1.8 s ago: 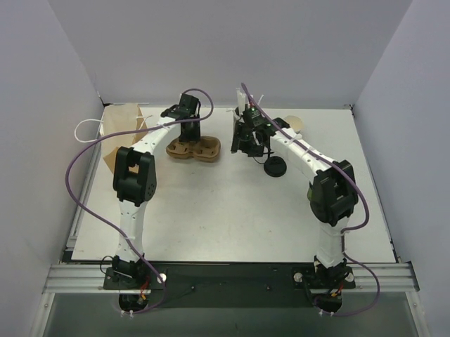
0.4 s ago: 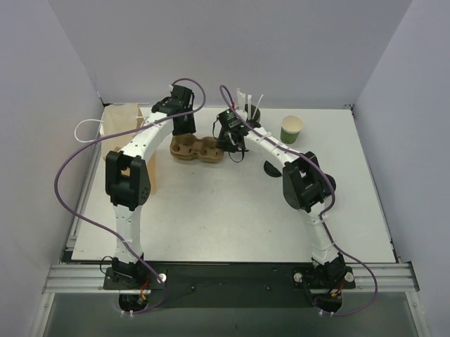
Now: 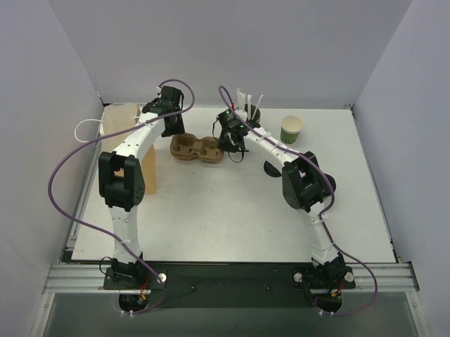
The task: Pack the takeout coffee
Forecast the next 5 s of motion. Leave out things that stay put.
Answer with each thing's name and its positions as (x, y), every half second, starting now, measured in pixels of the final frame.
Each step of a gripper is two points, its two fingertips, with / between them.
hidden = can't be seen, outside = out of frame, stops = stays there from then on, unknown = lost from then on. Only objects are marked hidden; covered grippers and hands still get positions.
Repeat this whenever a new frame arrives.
brown pulp cup carrier: (198, 148) (197, 148) (196, 147) (197, 146) (198, 144) (199, 140) (200, 135) (216, 158) (238, 197) (240, 199) (241, 201)
robot's left gripper: (169, 134)/(179, 133) (167, 139)/(175, 137) (168, 143)/(175, 142) (170, 141)/(173, 141) (171, 139)/(173, 139) (172, 132)/(173, 132) (172, 127)/(174, 126) (188, 148)/(189, 148) (206, 193)/(213, 194) (203, 161)/(218, 160) (82, 109)/(92, 102)
robot's right gripper: (220, 148)/(222, 149) (220, 148)/(220, 148) (220, 148)/(220, 148) (220, 147)/(220, 147) (221, 145)/(221, 145) (221, 143)/(221, 143) (223, 138)/(223, 138) (242, 159)/(242, 159) (265, 193)/(266, 194) (267, 183)/(275, 185) (253, 180)/(261, 181)

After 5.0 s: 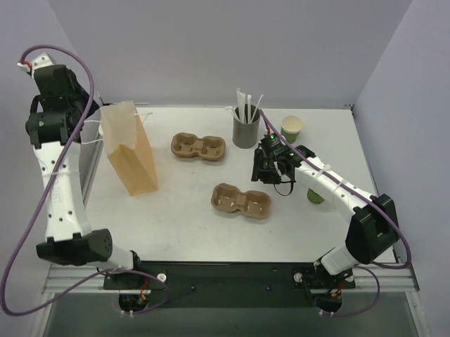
brown paper bag: (129, 148) (129, 148) (129, 148) (132, 148) (146, 146) (167, 153) (179, 161) (188, 164) (193, 163) (190, 157) (196, 155)
brown pulp cup carrier: (241, 201) (241, 201) (241, 201) (241, 201) (241, 201) (241, 201) (240, 201) (240, 201) (242, 194) (248, 175) (247, 152)
robot's left gripper: (82, 110)/(92, 102) (92, 122)/(102, 118) (95, 127)/(105, 123) (97, 132)/(105, 130) (112, 122)/(112, 122) (160, 128)/(160, 128) (167, 143)/(167, 143) (176, 145)/(176, 145) (181, 140)/(181, 140) (171, 132)/(171, 132) (189, 135)/(189, 135)
robot's right gripper: (253, 180)/(260, 181) (251, 181)/(259, 182) (249, 181)/(257, 182) (248, 179)/(255, 180) (247, 179)/(255, 180) (244, 185)/(252, 187) (236, 196)/(246, 198) (234, 198)/(245, 201) (233, 204)/(244, 206) (246, 188)/(252, 188) (254, 151)/(260, 150)

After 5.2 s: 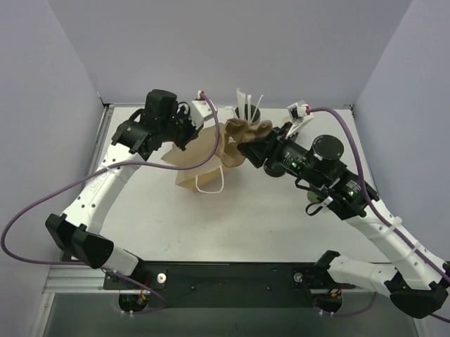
brown paper bag: (201, 157) (209, 156) (206, 155) (212, 161) (215, 170) (224, 180) (231, 188) (234, 175) (235, 172) (240, 168) (243, 169)
brown pulp cup carrier: (243, 140) (217, 133) (207, 158) (214, 170) (218, 177) (227, 184) (235, 189) (233, 179) (230, 174) (234, 171) (238, 172)
robot's left gripper: (197, 135)/(197, 135) (205, 135)/(205, 135) (204, 134)/(204, 134) (212, 140)/(212, 140) (216, 149)/(216, 149) (227, 153)/(227, 153) (231, 156)/(231, 156) (228, 153)/(228, 153) (224, 152)/(224, 152) (233, 144)/(233, 144) (236, 148)/(236, 148)
robot's right gripper: (239, 144)/(244, 142) (211, 139)/(213, 137) (207, 166)/(209, 163) (219, 176)/(222, 172) (223, 179)/(227, 174) (230, 183)/(237, 178) (237, 180)/(244, 177) (234, 158)/(242, 155) (250, 166)/(259, 164) (252, 159)/(263, 158) (247, 167)/(256, 164)

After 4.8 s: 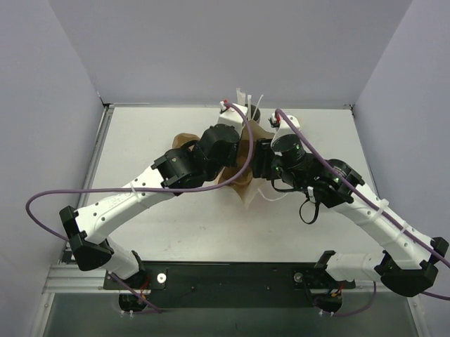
brown paper bag: (244, 164) (242, 175) (240, 179) (244, 176) (244, 173) (240, 175) (240, 180) (249, 164) (251, 174) (231, 182) (224, 176)
brown pulp cup carrier: (238, 170) (238, 175) (237, 179) (241, 182) (241, 184) (238, 189) (238, 192) (255, 181) (259, 191) (235, 197) (227, 188)
robot's left gripper: (233, 145)/(233, 145) (239, 152)/(239, 152) (241, 160)/(241, 160) (239, 154)/(239, 154) (233, 140)/(233, 140) (220, 155)/(220, 155) (223, 156)/(223, 156) (226, 148)/(226, 148) (223, 160)/(223, 160) (214, 163)/(214, 163) (204, 151)/(204, 151)
robot's right gripper: (250, 163)/(261, 162) (242, 169)/(250, 164) (245, 198)/(252, 194) (243, 175)/(250, 172) (277, 136)/(290, 136) (266, 149)/(279, 150) (254, 157)/(266, 157) (251, 150)/(251, 150) (248, 155)/(248, 155) (247, 164)/(247, 164) (243, 158)/(243, 158)

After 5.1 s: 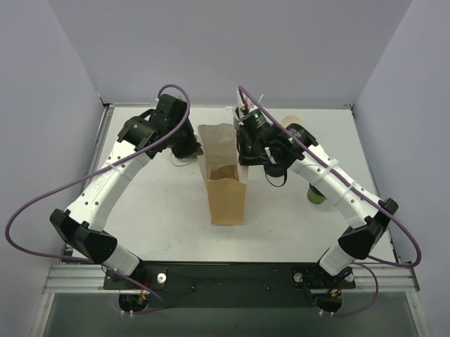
brown paper bag: (224, 175) (210, 175) (208, 163) (211, 178) (218, 180) (223, 174) (238, 175) (248, 182) (244, 156) (237, 169) (239, 181)
brown pulp cup carrier: (226, 186) (207, 183) (205, 169) (208, 180) (215, 174) (218, 164) (233, 172) (245, 183) (240, 163) (237, 181) (239, 189)
robot's left gripper: (202, 152)/(202, 152) (196, 151)/(196, 151) (199, 141)/(199, 141) (210, 158)/(210, 158) (215, 165)/(215, 165) (220, 162)/(220, 162) (235, 151)/(235, 151) (239, 159)/(239, 159) (223, 136)/(223, 136) (217, 160)/(217, 160) (213, 158)/(213, 158)
robot's right gripper: (239, 160)/(239, 160) (224, 165)/(243, 163) (245, 159)/(259, 155) (216, 175)/(223, 170) (224, 193)/(230, 189) (226, 189)/(232, 186) (228, 166)/(233, 165) (240, 168)/(246, 168) (255, 124)/(263, 124) (259, 143)/(266, 144) (261, 137)/(268, 138)

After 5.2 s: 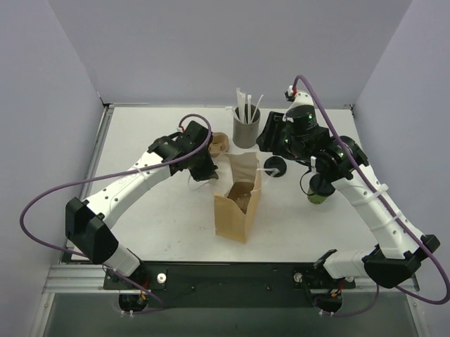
brown paper bag: (237, 197) (237, 182) (234, 177) (232, 178) (230, 178) (228, 174) (227, 166) (228, 172) (220, 179) (209, 178) (207, 168)
brown pulp cup carrier: (238, 202) (235, 188) (230, 182) (228, 182) (225, 178) (223, 174) (222, 171) (229, 182) (222, 183) (205, 173) (203, 161)
robot's left gripper: (216, 177)/(216, 177) (223, 157)/(223, 157) (223, 155)/(223, 155) (219, 159)/(219, 159) (215, 173)/(215, 173) (209, 170)/(209, 170) (203, 141)/(203, 141) (193, 155)/(193, 155) (185, 157)/(185, 157) (190, 153)/(190, 153) (190, 156)/(190, 156)
robot's right gripper: (257, 140)/(267, 141) (249, 151)/(262, 150) (253, 161)/(266, 160) (252, 175)/(256, 175) (255, 181)/(255, 181) (246, 176)/(246, 176) (232, 154)/(232, 154) (230, 163)/(230, 163) (233, 169)/(233, 169) (229, 192)/(235, 191) (222, 195)/(230, 193)

